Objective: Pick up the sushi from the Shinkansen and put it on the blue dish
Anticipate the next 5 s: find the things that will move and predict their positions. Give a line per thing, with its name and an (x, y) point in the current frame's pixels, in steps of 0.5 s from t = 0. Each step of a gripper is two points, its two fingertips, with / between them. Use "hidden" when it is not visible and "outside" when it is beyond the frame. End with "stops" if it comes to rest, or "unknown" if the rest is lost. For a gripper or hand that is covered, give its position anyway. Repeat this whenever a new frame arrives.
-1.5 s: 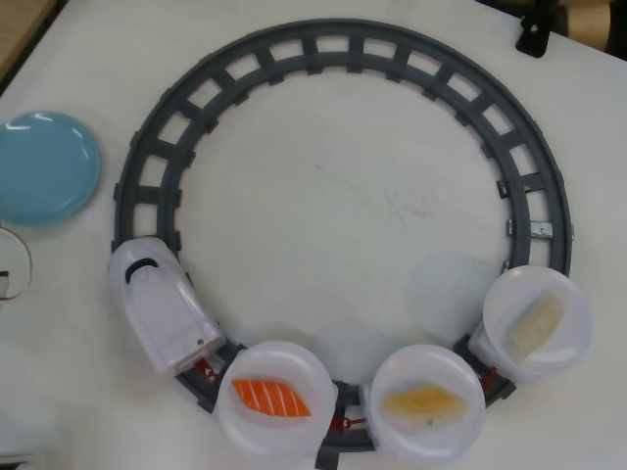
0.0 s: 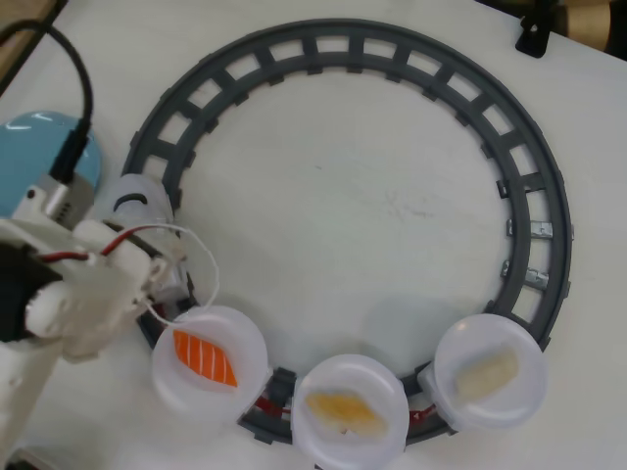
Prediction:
orange salmon sushi: (205, 358) (185, 343) (168, 322) (153, 301) (143, 279) (137, 259) (129, 259) (121, 245) (98, 219) (53, 182) (9, 146)
white Shinkansen toy locomotive: (145, 240) (140, 215) (140, 197) (142, 178) (147, 158) (154, 140) (163, 124) (172, 110) (184, 96) (199, 83) (214, 69)
yellow sushi: (346, 412) (318, 409) (293, 404) (266, 396) (242, 383) (221, 369) (202, 354) (185, 339) (170, 320) (157, 298) (145, 277)
pale white sushi: (486, 376) (465, 390) (442, 399) (416, 407) (389, 411) (363, 412) (338, 411) (314, 407) (290, 400) (266, 390) (241, 380)
train car with white plate: (211, 364) (192, 349) (176, 329) (162, 309) (151, 288) (143, 268) (137, 246) (134, 225) (134, 203) (137, 183) (140, 163)
train car with white plate: (350, 412) (322, 410) (297, 405) (272, 397) (248, 387) (228, 375) (209, 361) (192, 346) (177, 329) (164, 308) (151, 288)
train car with white plate: (487, 373) (466, 386) (445, 396) (421, 404) (395, 409) (370, 412) (345, 412) (321, 410) (298, 405) (273, 396) (249, 387)
white robot gripper: (176, 257)/(143, 313) (180, 292)/(145, 343) (164, 275)/(134, 326) (151, 248)/(125, 305) (138, 231)/(113, 295) (141, 218)/(117, 279) (130, 239)/(117, 270) (119, 230)/(109, 255) (96, 205)/(88, 230) (52, 170)/(48, 194) (9, 134)/(8, 158)

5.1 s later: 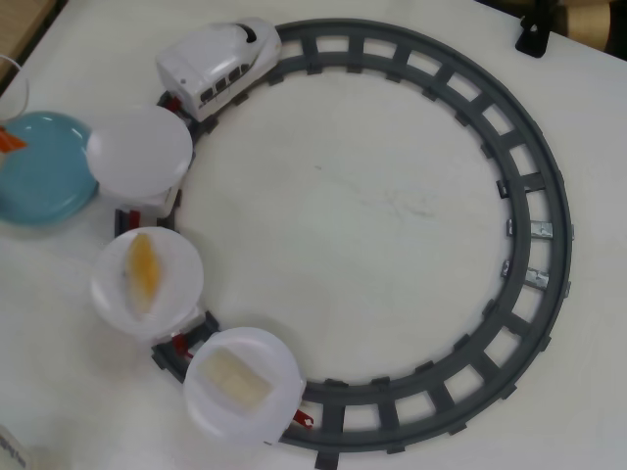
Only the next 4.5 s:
orange salmon sushi: (0, 139) (8, 151) (14, 160) (14, 159) (20, 159) (26, 159) stops
white Shinkansen toy locomotive: (218, 67) (236, 57) (255, 47) (274, 40) (294, 34) (315, 31) (336, 30) (357, 32) (377, 35) (397, 38)
yellow sushi: (142, 272) (136, 249) (131, 227) (130, 204) (130, 182) (134, 161) (140, 139) (150, 119) (161, 100) (172, 81)
pale white sushi: (236, 378) (216, 363) (197, 348) (180, 329) (165, 310) (152, 289) (143, 268) (137, 244) (134, 221) (130, 198)
train car with white plate: (140, 159) (149, 140) (158, 122) (171, 105) (184, 89) (198, 76) (214, 62) (232, 50) (251, 39) (269, 27)
train car with white plate: (148, 284) (141, 263) (136, 241) (134, 219) (133, 197) (136, 177) (141, 157) (150, 138) (162, 120) (173, 102)
train car with white plate: (244, 385) (224, 372) (204, 358) (187, 340) (171, 323) (158, 303) (147, 282) (140, 260) (136, 237) (131, 214)
white robot gripper: (0, 127)/(0, 151) (8, 140)/(5, 163) (15, 150)/(9, 173) (17, 149)/(11, 173) (18, 141)/(12, 175) (9, 127)/(5, 178) outside outside outside (17, 216)/(23, 267)

